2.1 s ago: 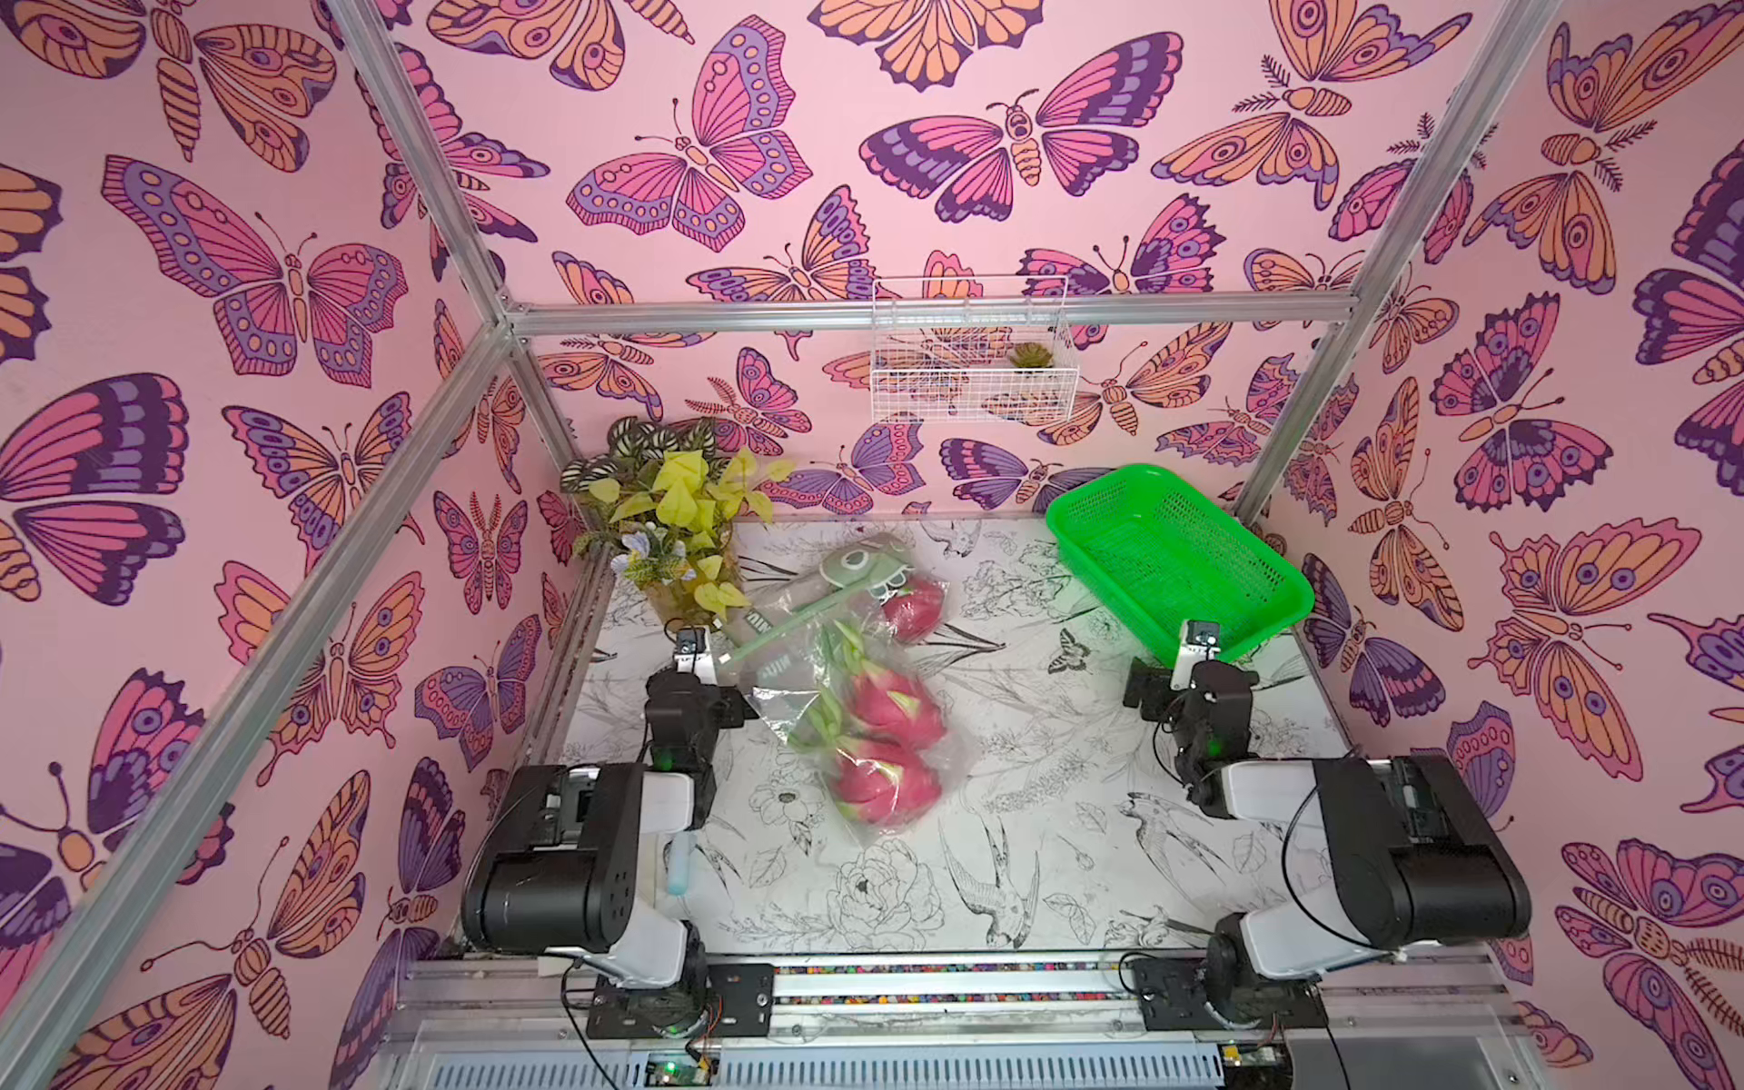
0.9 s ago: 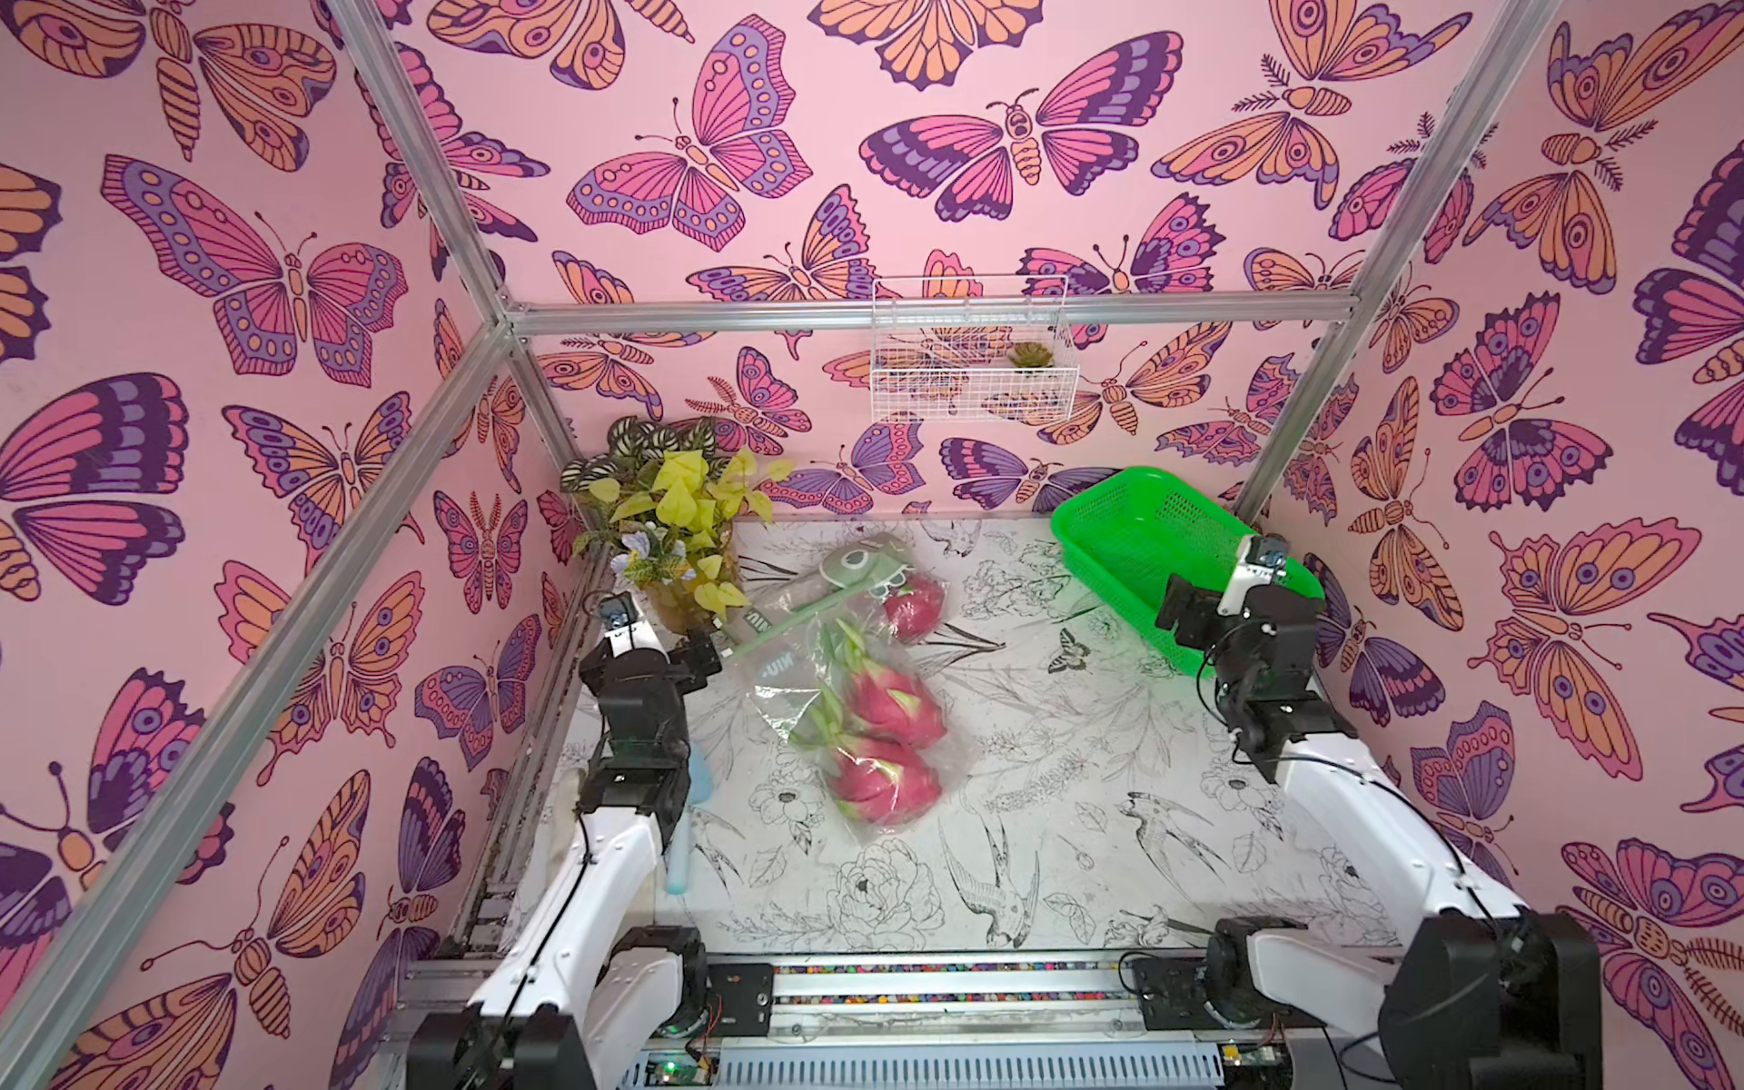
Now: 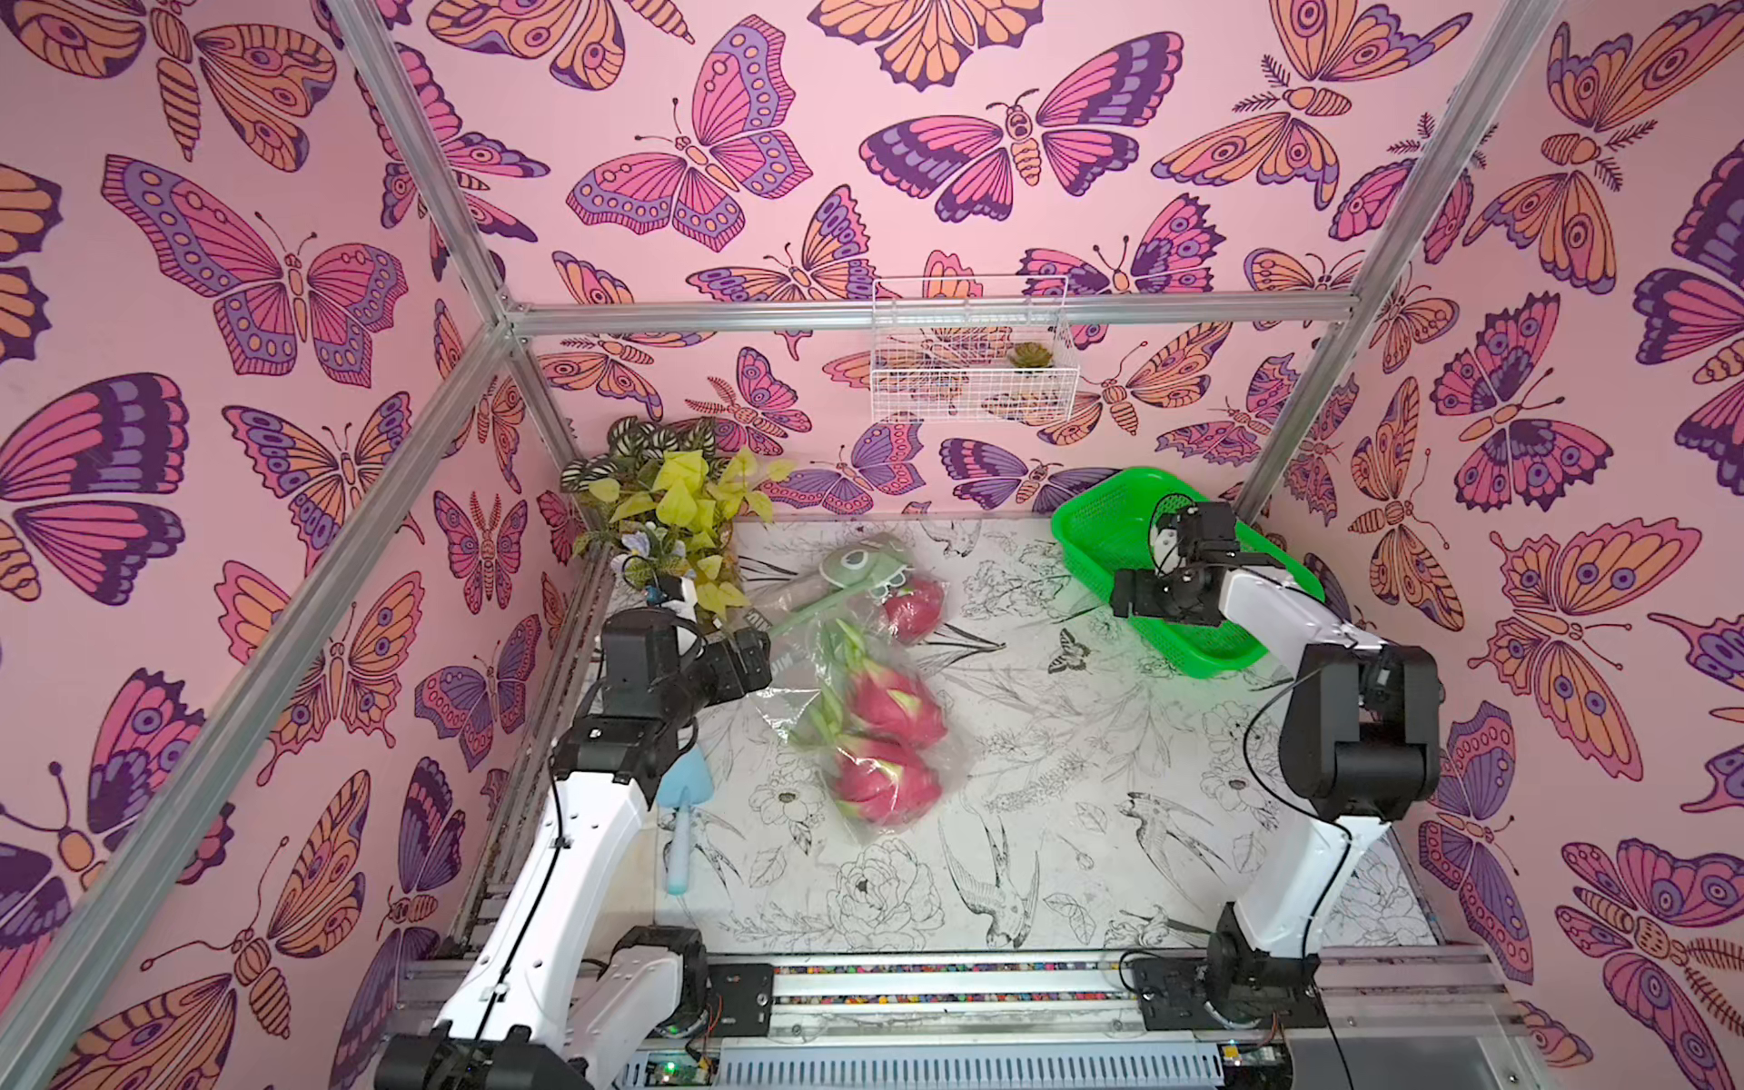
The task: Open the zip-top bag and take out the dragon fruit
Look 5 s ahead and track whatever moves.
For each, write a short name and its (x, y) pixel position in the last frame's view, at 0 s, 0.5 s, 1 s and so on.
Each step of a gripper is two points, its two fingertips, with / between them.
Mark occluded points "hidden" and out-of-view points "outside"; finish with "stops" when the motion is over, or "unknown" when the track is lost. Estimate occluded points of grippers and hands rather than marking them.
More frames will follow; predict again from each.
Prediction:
clear zip-top bag with two dragon fruits: (847, 692) (847, 692) (847, 692) (847, 692) (851, 692) (867, 691) (894, 696) (916, 719) (926, 719) (937, 719) (948, 717)
green plastic basket: (1180, 570) (1174, 575) (1147, 605) stops
robot's left gripper: (700, 658)/(766, 640) (707, 662)/(773, 645) (715, 663)/(780, 647) (708, 681)/(769, 659) (735, 700)/(770, 684) (787, 652)/(788, 652) (873, 638)/(873, 638) (918, 668)/(918, 669) (916, 671)/(916, 671) (889, 644)/(899, 670) (889, 627)/(897, 650)
robot's right gripper: (1111, 601)/(1171, 607) (1091, 617)/(1136, 620) (1043, 635)/(1080, 642) (1011, 616)/(1053, 623) (970, 589)/(1007, 594) (952, 575)/(984, 575) (950, 567)/(963, 543) (925, 635)/(928, 607) (934, 659)/(933, 645) stops

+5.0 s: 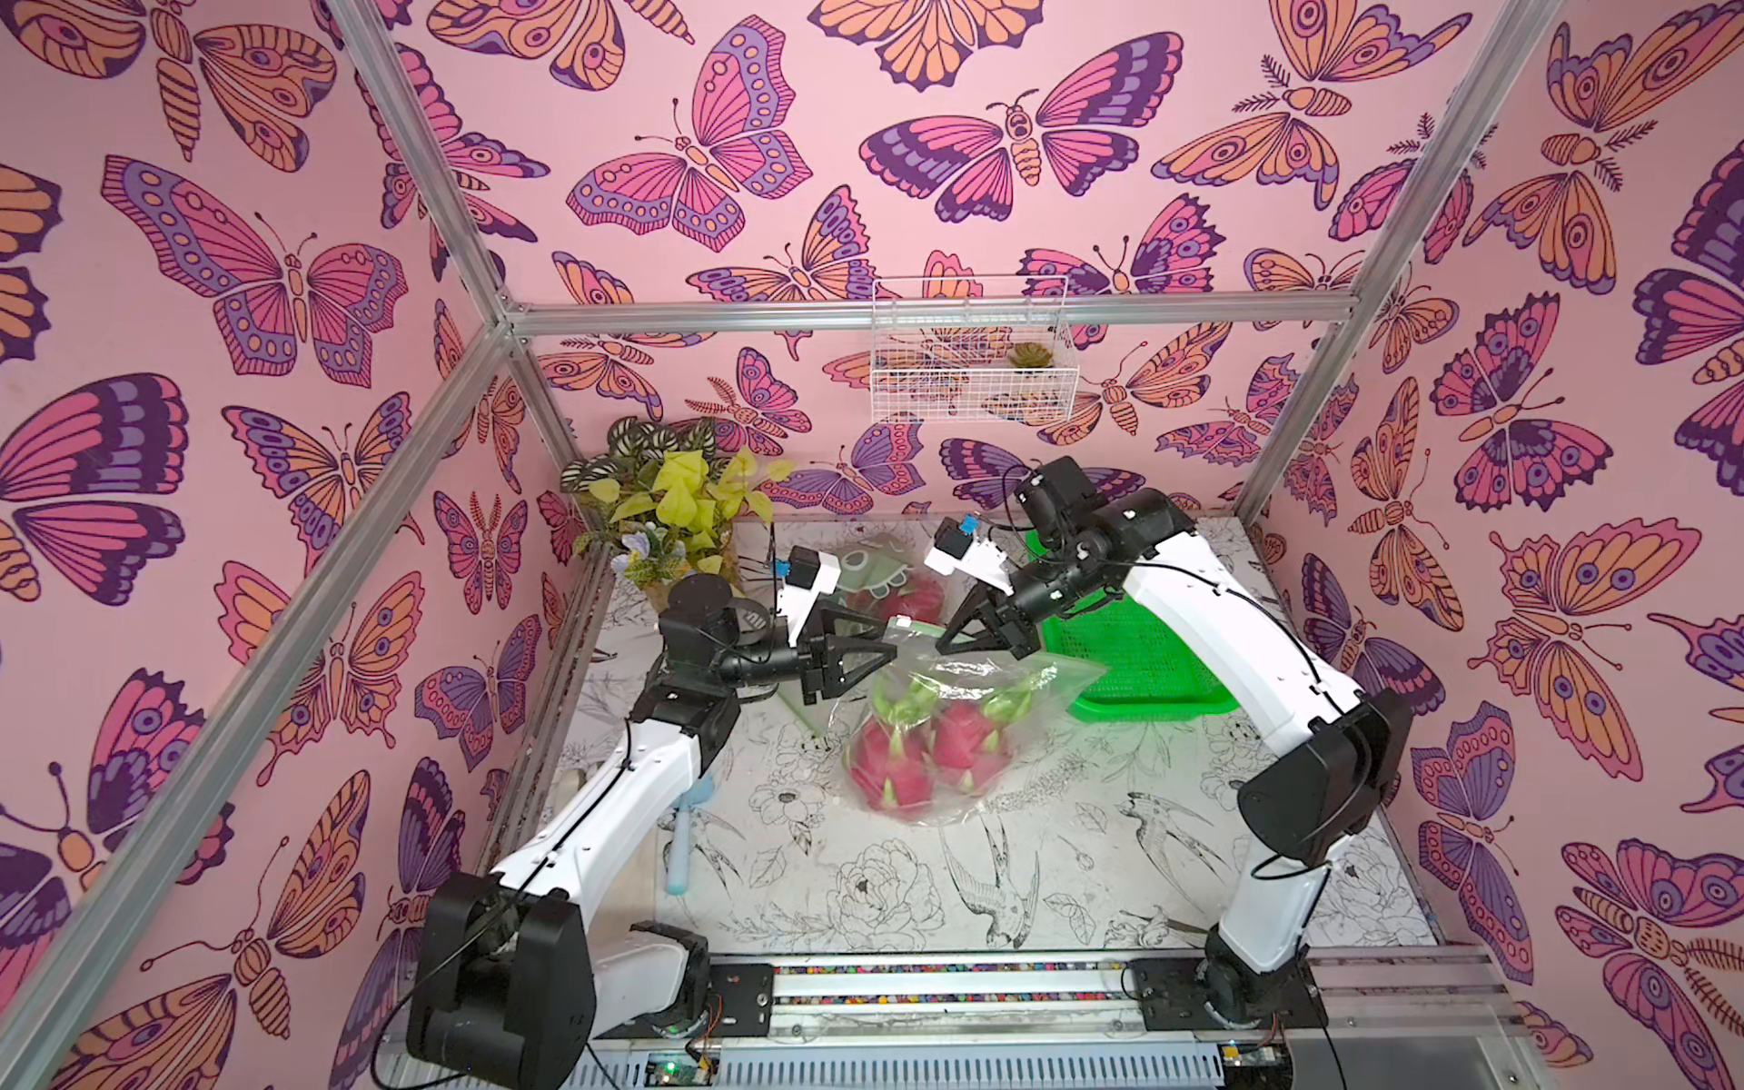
robot's right gripper: (937, 649)/(937, 648) (937, 650)/(937, 647) (912, 639)/(911, 613) (901, 647)/(901, 623) (901, 639)/(901, 625) (900, 633)/(900, 628) (903, 635)/(903, 630) (906, 637)/(905, 632) (907, 637)/(907, 632) stops

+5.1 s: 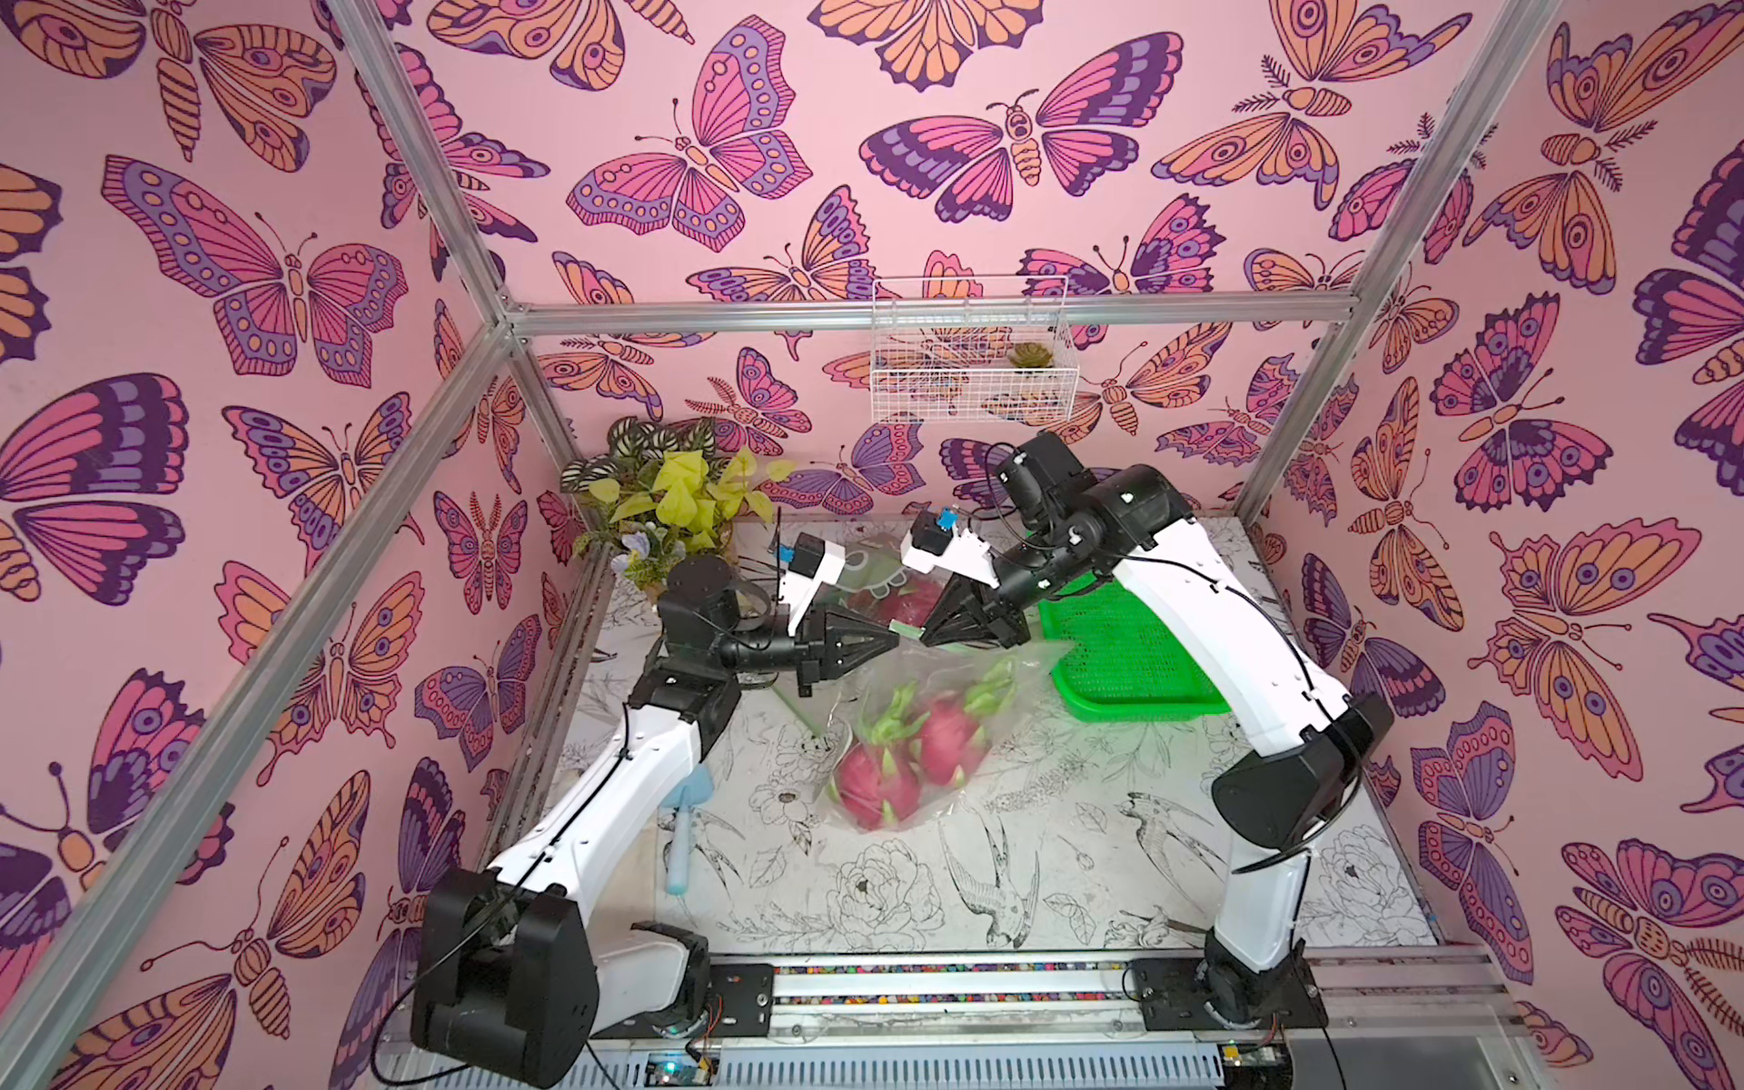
clear zip-top bag with two dragon fruits: (924, 722) (897, 713) (869, 703) (860, 703) (865, 700) (868, 695) (868, 695) (870, 701) (871, 706) (888, 698) (928, 672)
robot's left gripper: (897, 637)/(898, 638) (876, 626)/(876, 626) (857, 617)/(857, 617) (844, 614)/(844, 614) (836, 612)/(836, 613) (830, 607)/(830, 608) (830, 607)/(831, 608) (844, 614)/(845, 615) (858, 621)/(858, 622) (859, 622)/(859, 623) (862, 595)/(874, 616)
robot's right gripper: (923, 640)/(923, 635) (941, 644)/(941, 639) (961, 645)/(961, 640) (988, 651)/(989, 646) (1005, 645)/(1006, 640) (1017, 643)/(1018, 638) (1018, 642)/(1019, 637) (1009, 649)/(1011, 624) (973, 635)/(973, 615) (968, 647)/(968, 645) (967, 644)/(967, 643)

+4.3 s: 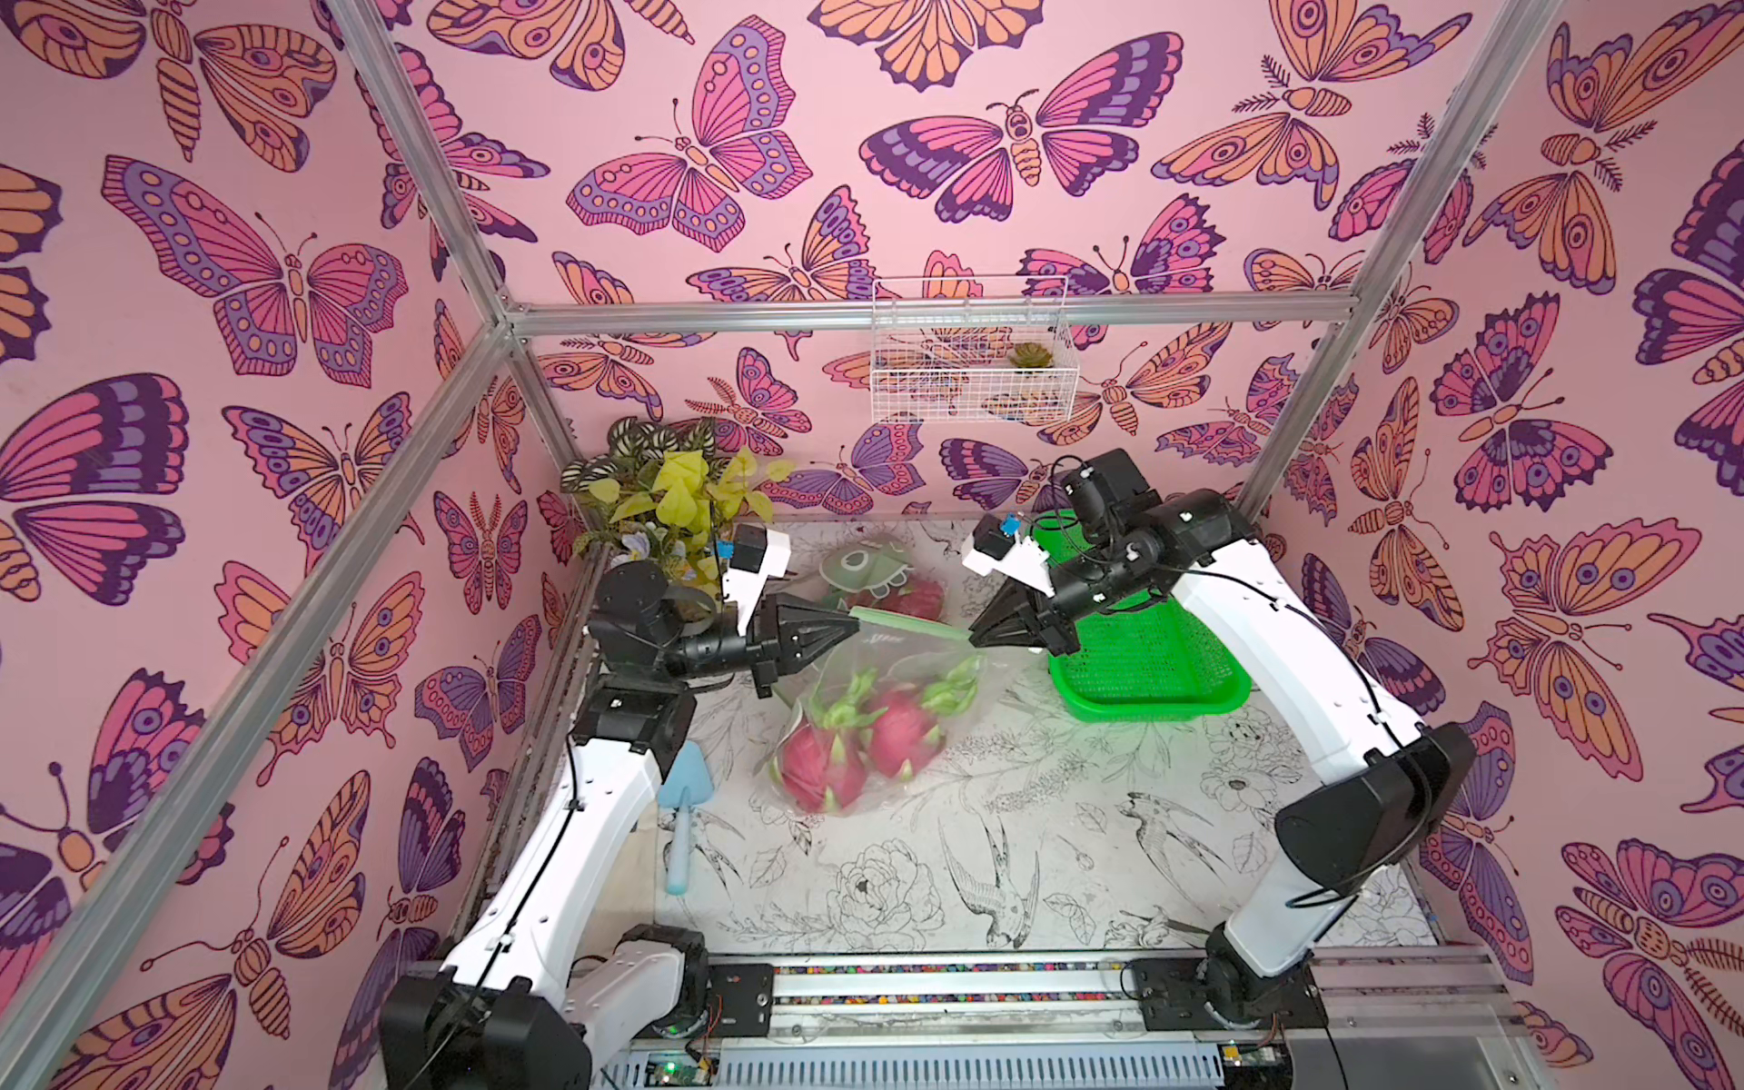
clear zip-top bag with two dragon fruits: (872, 708) (912, 682) (952, 656) (967, 643) (956, 670) stops
robot's left gripper: (858, 622)/(858, 623) (861, 608)/(865, 619) (844, 583)/(866, 597) (871, 606)/(892, 606) (884, 633)/(915, 618) (896, 615)/(934, 594) (897, 613)/(931, 594) (889, 616)/(925, 595) (879, 623)/(916, 602) (887, 627)/(922, 607) (912, 619)/(917, 616)
robot's right gripper: (971, 641)/(970, 635) (965, 646)/(965, 645) (977, 617)/(978, 616) (986, 612)/(987, 612) (955, 643)/(955, 642) (946, 645)/(947, 644) (945, 647)/(946, 647) (945, 650)/(946, 650) (945, 652)/(946, 652) stops

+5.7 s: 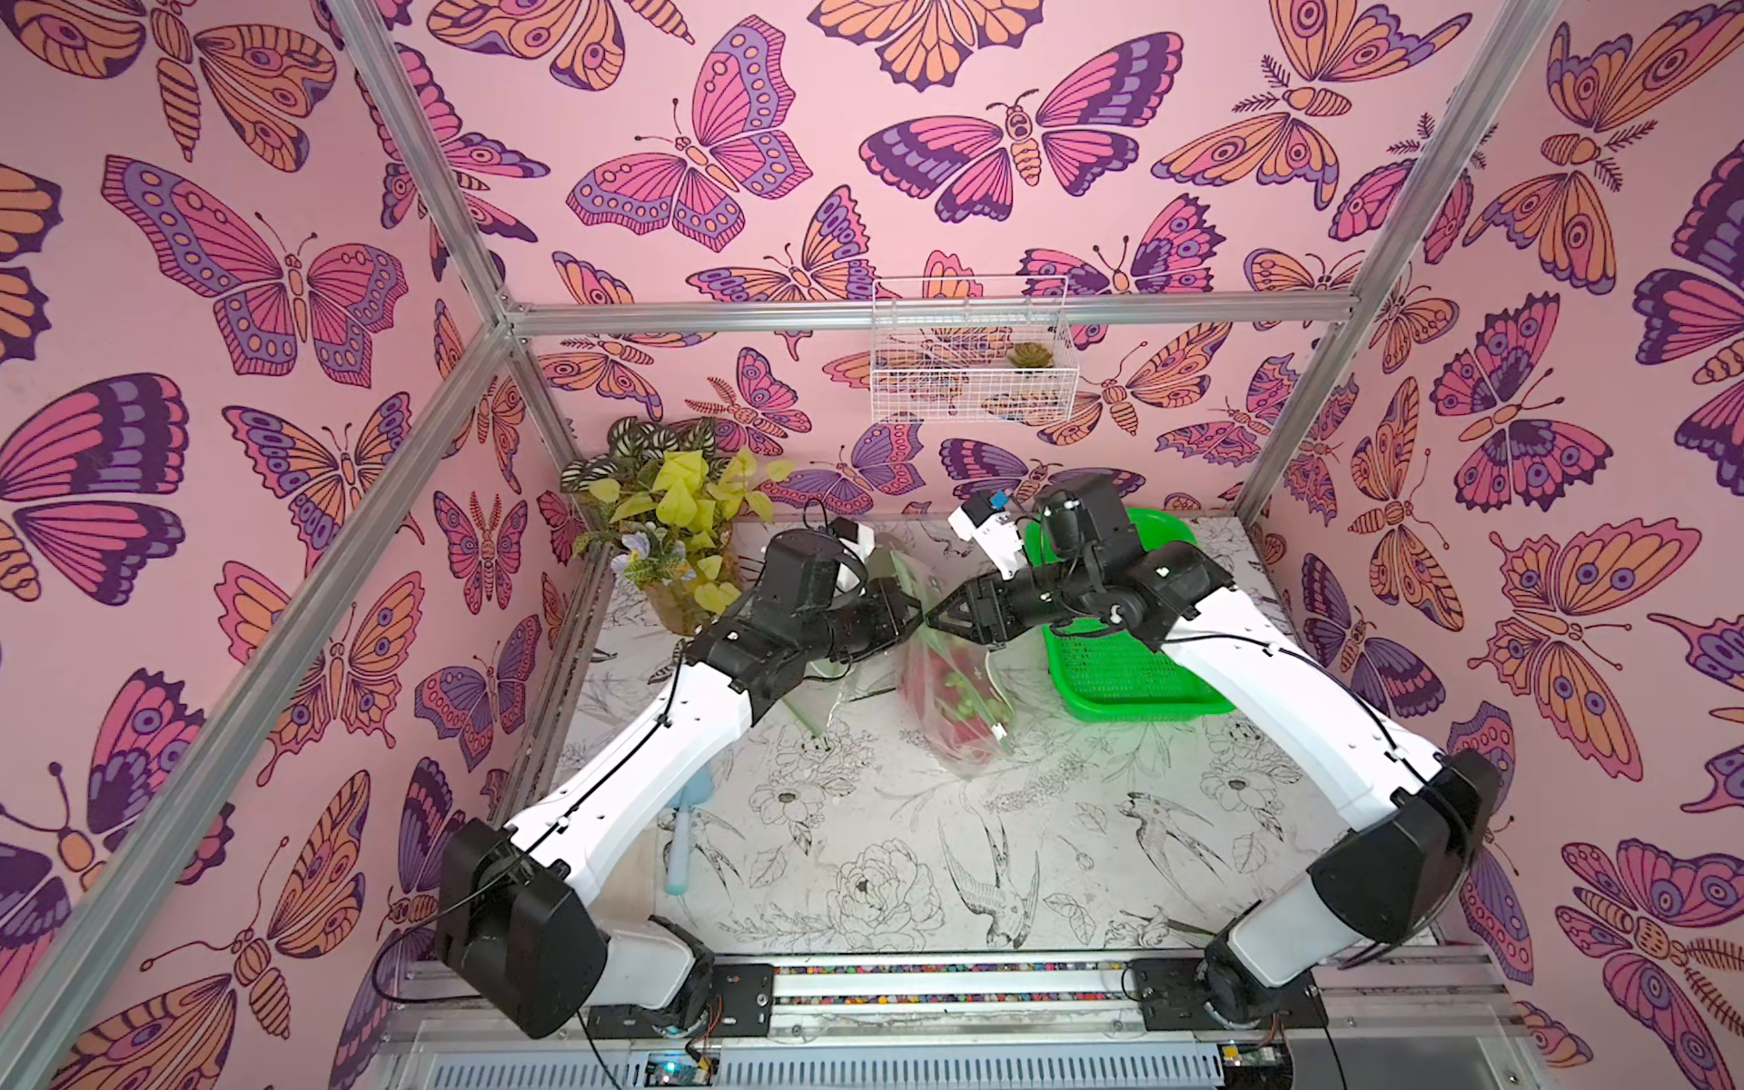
robot's right gripper: (927, 620)/(946, 612) (919, 603)/(940, 597) (930, 593)/(952, 588) (974, 576)/(991, 570) (943, 607)/(964, 600) (932, 601)/(950, 595) (943, 593)/(944, 593) (978, 579)/(979, 579) (988, 577)/(989, 577) (962, 586)/(963, 586) (938, 582)/(939, 582)

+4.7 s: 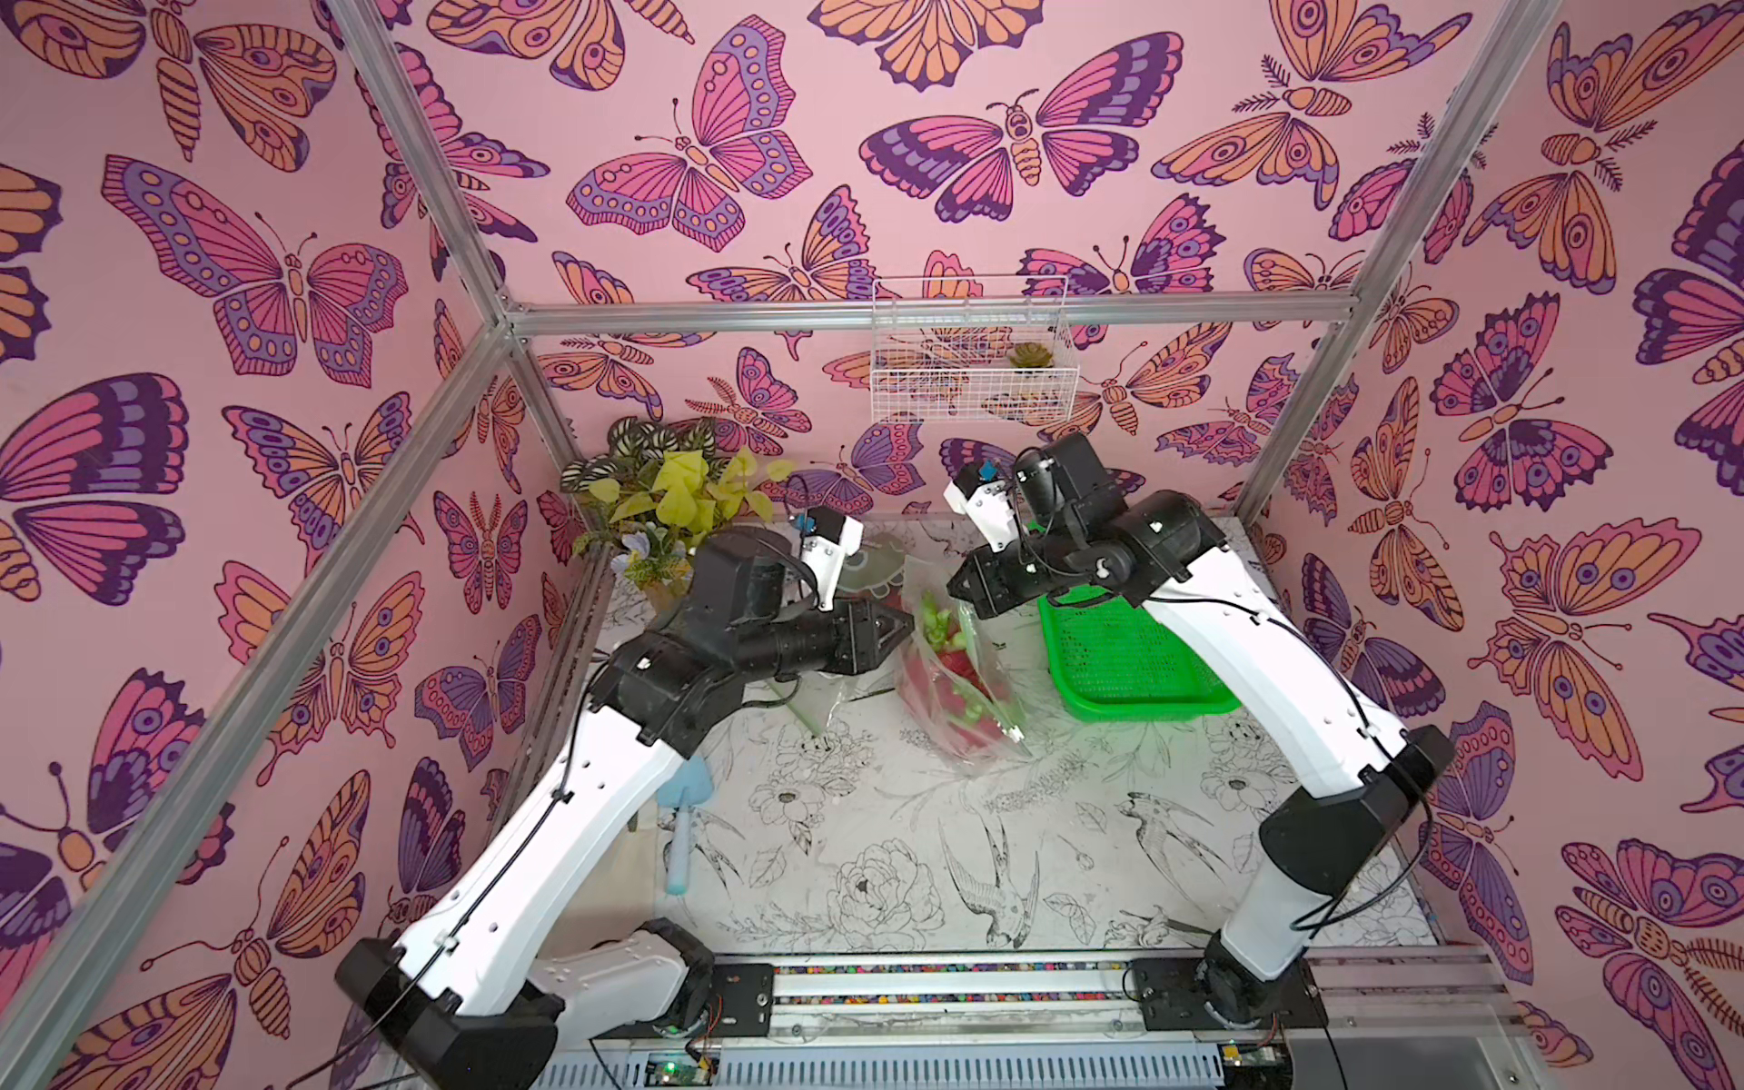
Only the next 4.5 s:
clear zip-top bag with two dragon fruits: (956, 673) (948, 679) (948, 681) (935, 704) (915, 721) (902, 729) (898, 736) (892, 748) stops
robot's left gripper: (895, 622)/(914, 624) (929, 624)/(947, 627) (907, 664)/(930, 670) (883, 674)/(909, 684) (858, 713)/(881, 722) (824, 709)/(853, 716) (841, 710)/(864, 715) (830, 747)/(861, 755) (821, 773)/(845, 781) (819, 782)/(852, 792)
robot's right gripper: (949, 590)/(950, 589) (934, 583)/(935, 583) (928, 588)/(929, 588) (901, 613)/(902, 613) (863, 622)/(864, 622) (856, 632)/(857, 632) (852, 637)/(853, 637) (852, 661)/(852, 661) stops

